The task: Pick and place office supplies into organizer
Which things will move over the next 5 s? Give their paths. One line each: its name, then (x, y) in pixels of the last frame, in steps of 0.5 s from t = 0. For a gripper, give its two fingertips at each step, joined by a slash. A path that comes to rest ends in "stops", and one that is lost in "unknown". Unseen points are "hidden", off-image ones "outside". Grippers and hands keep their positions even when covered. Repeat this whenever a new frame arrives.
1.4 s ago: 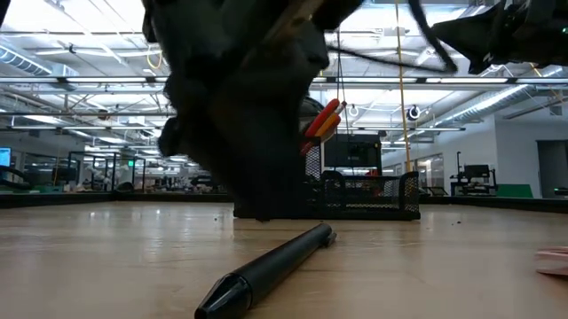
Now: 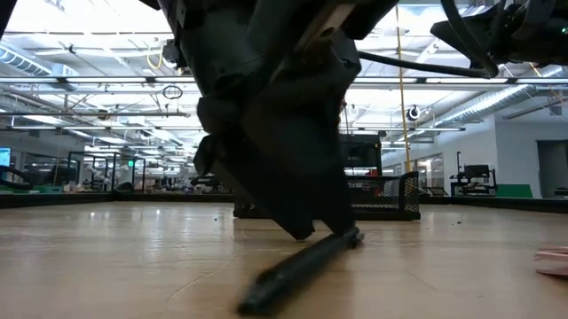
black pen: (302, 269) (286, 257) (271, 245) (248, 235) (196, 233) (153, 232) (140, 233) (127, 236) (127, 236) (122, 237) (138, 217)
robot's left gripper: (280, 280)/(307, 287) (212, 279)/(221, 294) (248, 269)/(245, 286) (302, 247)/(308, 255) (230, 266)/(226, 274) (105, 275)/(98, 279) (137, 232)/(116, 242) (208, 188)/(185, 189) (227, 230)/(210, 253) (213, 251)/(201, 271) (217, 255)/(215, 259)

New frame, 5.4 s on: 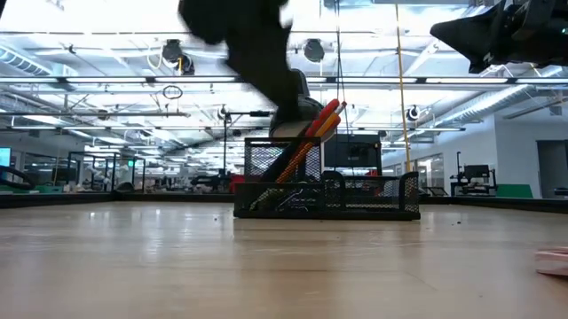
black pen: (236, 127) (284, 21) (271, 67) (259, 113) (232, 141) (232, 167) (246, 186) (260, 198) (263, 202) stops
robot's left gripper: (298, 124)/(299, 126) outside (294, 57)/(294, 57) (280, 106)/(280, 106) (239, 130)/(239, 131) (235, 164)/(235, 165) (251, 190)/(243, 198) (262, 203)/(253, 211) (253, 213)/(252, 213) (244, 217)/(244, 217) (256, 179)/(256, 179)
robot's right gripper: (434, 35)/(434, 35) (434, 35)/(434, 35) (435, 32)/(434, 33) (435, 32)/(435, 32) (432, 49)/(432, 50) (436, 26)/(436, 26) (433, 21)/(433, 21) (433, 24)/(432, 24) (430, 35)/(430, 35) (430, 35)/(430, 35) (429, 43)/(429, 43)

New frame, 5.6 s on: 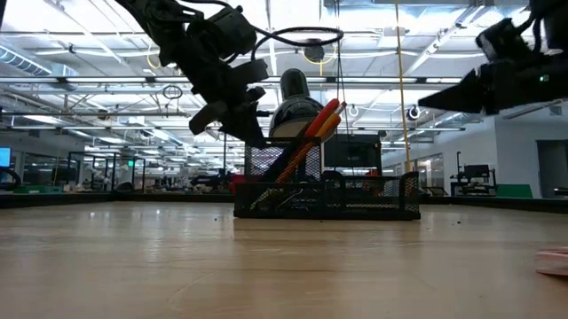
black desk lamp: (300, 133) (300, 133) (300, 133) (300, 133) (300, 133) (300, 133) (300, 133) (305, 133) (310, 132) (316, 132) (320, 132)
robot's left gripper: (266, 148)/(266, 148) (273, 143)/(273, 143) (270, 145)/(270, 145) (260, 167)/(260, 167) (264, 164)/(264, 164) (262, 166)/(262, 166) (256, 169)/(256, 170) (267, 165)/(256, 176) (280, 194)/(272, 203) (286, 199)/(279, 207) (282, 209)/(274, 216)
robot's right gripper: (421, 91)/(421, 91) (419, 143)/(419, 143) (409, 147)/(409, 147) (407, 164)/(407, 164) (388, 175)/(388, 175) (379, 186)/(379, 186) (376, 184)/(376, 183) (372, 179)/(372, 178) (368, 175)/(368, 174) stops

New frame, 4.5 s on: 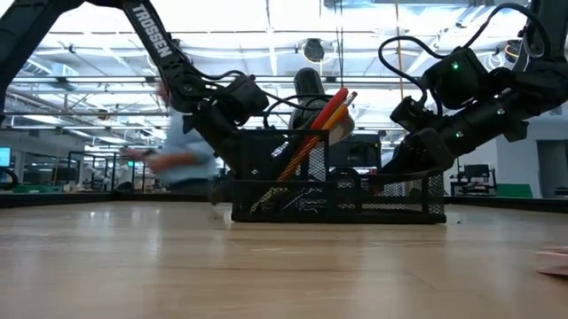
black pen: (264, 206) (264, 206) (264, 206) (264, 206) (264, 206) (264, 206) (264, 206) (264, 206) (263, 205) (256, 205) (243, 206)
black desk lamp: (316, 132) (320, 132) (324, 132) (326, 132) (326, 132) (326, 132) (330, 132) (337, 133) stops
robot's left gripper: (286, 199)/(279, 207) (282, 209)/(274, 216) (276, 219)/(266, 224) (266, 224)/(264, 225) (248, 193)/(248, 193) (269, 172)/(268, 173) (283, 201)/(283, 201) (301, 190)/(300, 191) (281, 213)/(281, 213) (250, 225)/(250, 225) (217, 220)/(217, 220)

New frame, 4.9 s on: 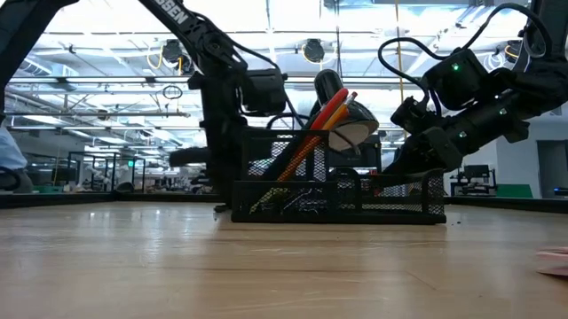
black pen: (247, 206) (229, 206) (220, 206) (219, 206) (219, 206) (240, 156) (260, 106) (289, 73) (318, 72) (299, 89) (285, 108)
robot's left gripper: (222, 219)/(222, 219) (194, 228)/(194, 228) (230, 185)/(230, 185) (221, 181)/(226, 183) (213, 213)/(221, 219) (220, 221)/(220, 222) (248, 151)/(249, 152) (312, 9)/(312, 8) (328, 70)/(328, 69) (311, 89)/(311, 88) (289, 106)/(290, 105)

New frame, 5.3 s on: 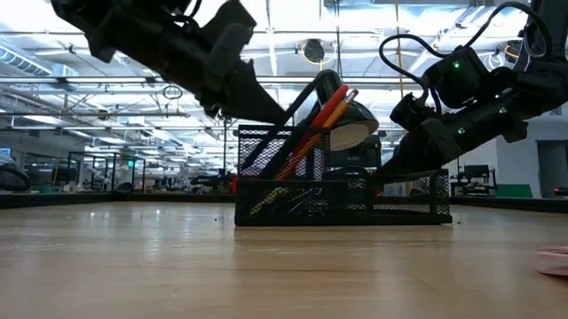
black pen: (280, 122) (278, 145) (277, 155) (277, 155) (278, 156) (280, 156) stops
robot's left gripper: (288, 120)/(288, 119) (286, 128)/(289, 126) (287, 113)/(290, 111) (234, 91)/(232, 86) (232, 199)/(227, 196) (253, 219)/(252, 219) (253, 179)/(248, 176) (219, 116)/(210, 112) (227, 125)/(221, 124) stops
robot's right gripper: (368, 172)/(367, 173) (368, 172)/(368, 173) (368, 173)/(368, 173) (371, 177)/(370, 178) (379, 186)/(378, 187) (384, 188)/(383, 188) (381, 183)/(380, 183) (389, 160)/(390, 159) (400, 150)/(402, 148) (399, 104)/(403, 102) (382, 103)/(385, 102)

